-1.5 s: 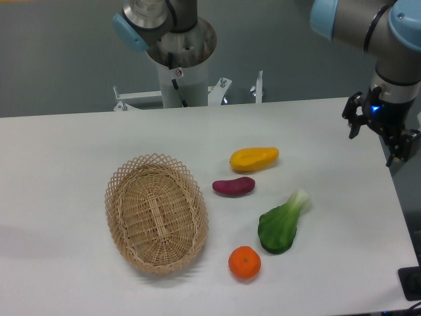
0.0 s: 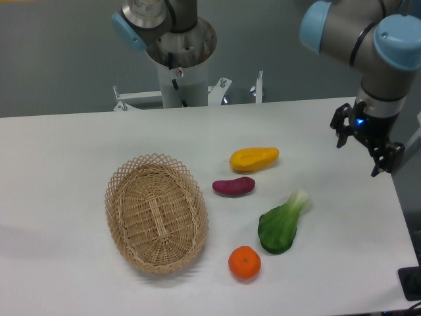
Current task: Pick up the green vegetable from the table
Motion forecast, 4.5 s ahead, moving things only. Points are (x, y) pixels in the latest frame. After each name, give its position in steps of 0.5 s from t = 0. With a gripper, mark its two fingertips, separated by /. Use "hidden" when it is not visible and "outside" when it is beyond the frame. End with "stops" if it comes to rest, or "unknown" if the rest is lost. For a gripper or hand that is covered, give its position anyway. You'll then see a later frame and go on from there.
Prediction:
green bok choy: (282, 224) (282, 224) (282, 224) (282, 224) (282, 225) (289, 225) (303, 223) (303, 218) (296, 221) (285, 225)
gripper: (373, 172)/(341, 145) (361, 194)/(331, 168) (338, 212)/(308, 189) (318, 207)/(291, 185) (316, 211)/(289, 189) (312, 205)/(305, 199) (337, 200)/(329, 194) (337, 187)/(327, 181) (328, 191)/(316, 187) (309, 196)/(297, 191)

